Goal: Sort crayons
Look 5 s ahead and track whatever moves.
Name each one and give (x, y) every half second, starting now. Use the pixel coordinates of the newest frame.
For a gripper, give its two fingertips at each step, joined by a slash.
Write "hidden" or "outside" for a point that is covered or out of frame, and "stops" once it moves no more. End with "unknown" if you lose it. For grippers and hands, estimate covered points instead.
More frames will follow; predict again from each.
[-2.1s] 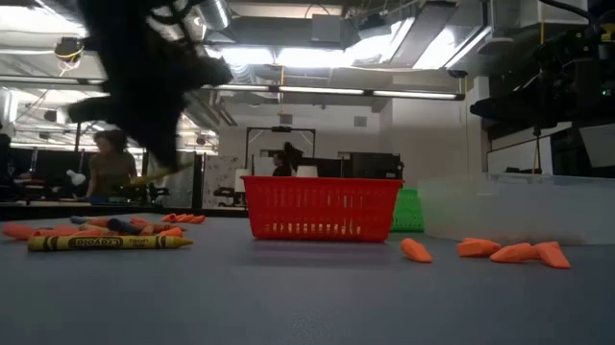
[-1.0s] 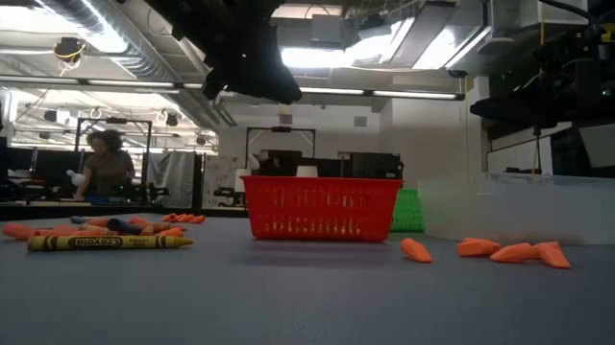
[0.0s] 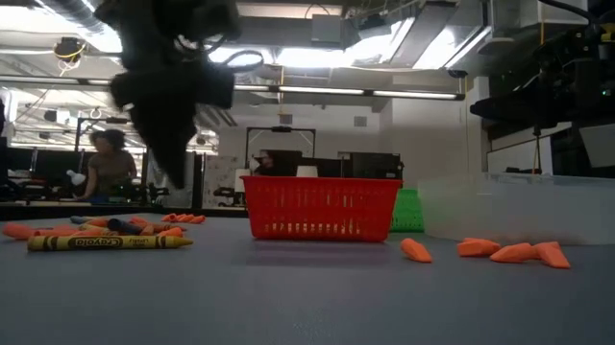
red crayon: (154, 227) (154, 227) (137, 227) (131, 227) (132, 227) (134, 227) (180, 202) (257, 161) (286, 129) (283, 131) hidden
orange crayon: (144, 230) (144, 230) (130, 230) (125, 230) stops
blue crayon: (125, 227) (125, 227) (136, 231) stops
robot's left gripper: (184, 187)/(182, 186) (133, 225)/(129, 226) (132, 227)/(127, 229) (158, 206)/(156, 205) (147, 223)/(144, 224) (146, 234)/(144, 234) (173, 224)/(173, 224) (265, 161)/(265, 161) (293, 125)/(293, 125) (290, 127)/(290, 127) (288, 128)/(292, 127)

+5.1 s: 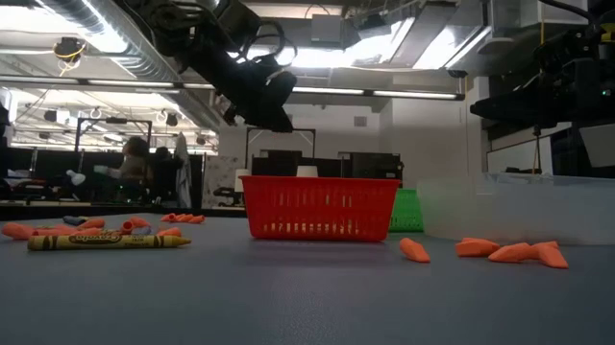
orange crayon: (125, 230) (125, 230) (125, 230) (125, 230) (125, 230) (125, 230) (130, 230) (154, 230) (178, 230) (207, 220) (245, 194)
blue crayon: (138, 233) (138, 233) (138, 233) (138, 233) (138, 233) (138, 233) (137, 233) (133, 233) (129, 234) stops
robot's left gripper: (288, 131)/(292, 130) (249, 172)/(254, 168) (211, 166)/(221, 158) (178, 162)/(193, 153) (161, 212)/(176, 207) (164, 216)/(179, 212) (155, 238)/(170, 234) (157, 243)/(172, 240) (173, 240)/(174, 240) (210, 225)/(212, 225) (279, 189)/(280, 188)

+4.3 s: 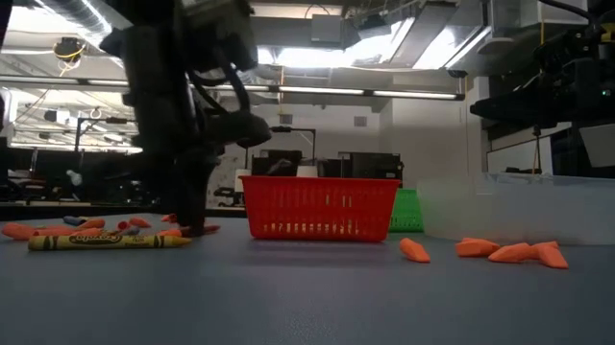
orange crayon: (192, 230) (230, 204) (268, 178) (290, 163) hidden hidden hidden hidden hidden hidden hidden
robot's left gripper: (192, 236)/(193, 236) (246, 207)/(247, 207) (300, 163)/(300, 162) (291, 163)/(295, 162) (290, 163)/(295, 162) (238, 149)/(244, 146) (135, 153)/(145, 151) (92, 179)/(104, 180) (93, 225)/(105, 224) (91, 230)/(103, 229) (98, 230)/(102, 230)

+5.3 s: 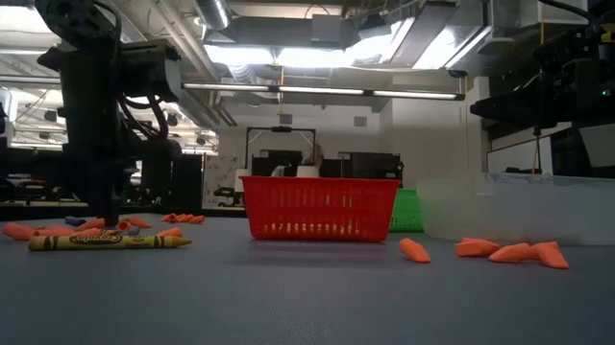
yellow crayon: (108, 229) (200, 157) (274, 98) (278, 107) (287, 157) hidden hidden hidden hidden hidden hidden
robot's left gripper: (108, 229)/(110, 229) (193, 200)/(194, 199) (279, 91)/(279, 90) (286, 112)/(286, 111) (285, 170)/(288, 165) (286, 175)/(292, 166) (292, 151)/(298, 144) (231, 118)/(237, 110) (120, 132)/(137, 125) (74, 173)/(95, 172) (69, 201)/(89, 203)

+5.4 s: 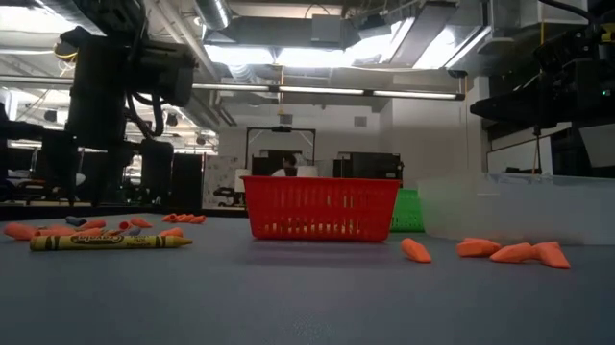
dark blue crayon: (76, 221) (80, 221) (83, 220) (100, 218) (149, 211) (241, 167) (316, 122) (361, 147) (364, 161) hidden hidden
robot's left gripper: (73, 207)/(92, 209) (70, 224)/(89, 226) (83, 226)/(92, 227) (93, 224)/(95, 224) (150, 213)/(152, 213) (248, 175)/(249, 174) (319, 119)/(320, 118) (368, 142)/(369, 142) (363, 154)/(372, 151) (361, 157)/(371, 154) (337, 113)/(346, 107)

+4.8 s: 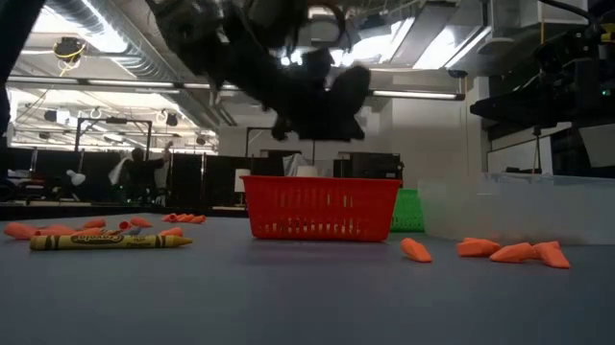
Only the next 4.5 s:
yellow Crayola crayon: (111, 242) (111, 242) (111, 242) (111, 242) (111, 242) (111, 242) (111, 242) (111, 242) (125, 231) (163, 196)
robot's left gripper: (354, 139)/(364, 137) (295, 104)/(304, 92) (185, 140)/(187, 124) (148, 247)/(144, 247) (146, 248)/(142, 248) (151, 223)/(148, 222) (137, 240)/(133, 244) (136, 249)/(133, 253) (136, 244)/(135, 244) (269, 156)/(269, 155)

